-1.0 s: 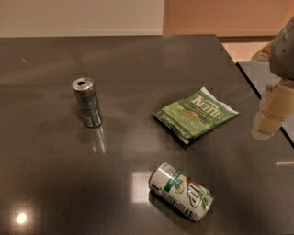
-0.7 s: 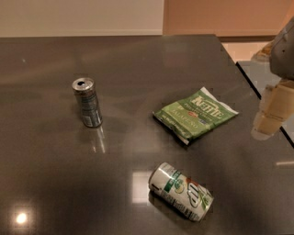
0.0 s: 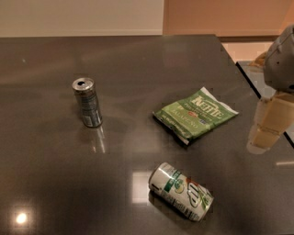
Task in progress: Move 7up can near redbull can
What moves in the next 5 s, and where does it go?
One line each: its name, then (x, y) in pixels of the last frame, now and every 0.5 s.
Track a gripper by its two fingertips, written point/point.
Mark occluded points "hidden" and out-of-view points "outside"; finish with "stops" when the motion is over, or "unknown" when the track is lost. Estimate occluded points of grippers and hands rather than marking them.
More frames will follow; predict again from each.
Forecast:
white and green 7up can: (181, 191) (181, 191) (181, 191) (181, 191) (181, 191) (181, 191) (181, 191) (179, 191) (175, 189) (164, 169) (147, 145)
robot gripper: (254, 150)/(250, 66) (243, 176)/(234, 91) (233, 201)/(225, 111) (220, 221)/(220, 123) (204, 232)/(215, 133) (191, 233)/(206, 143) (183, 232)/(198, 158) (176, 224)/(189, 170) (174, 213)/(182, 174) (161, 189)/(173, 155) (142, 165)/(156, 133)

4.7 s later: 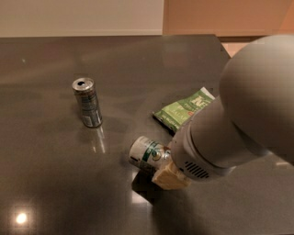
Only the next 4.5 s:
white and green 7up can: (159, 161) (142, 138) (133, 127) (129, 124) (124, 122) (122, 124) stops
robot gripper: (155, 181)/(168, 147) (136, 156)/(150, 126) (126, 145)/(141, 116) (121, 140)/(136, 113) (115, 136)/(131, 111) (114, 138)/(129, 114) (113, 140)/(128, 116) (113, 140)/(127, 116) (113, 139)/(127, 116) (113, 138)/(129, 114)

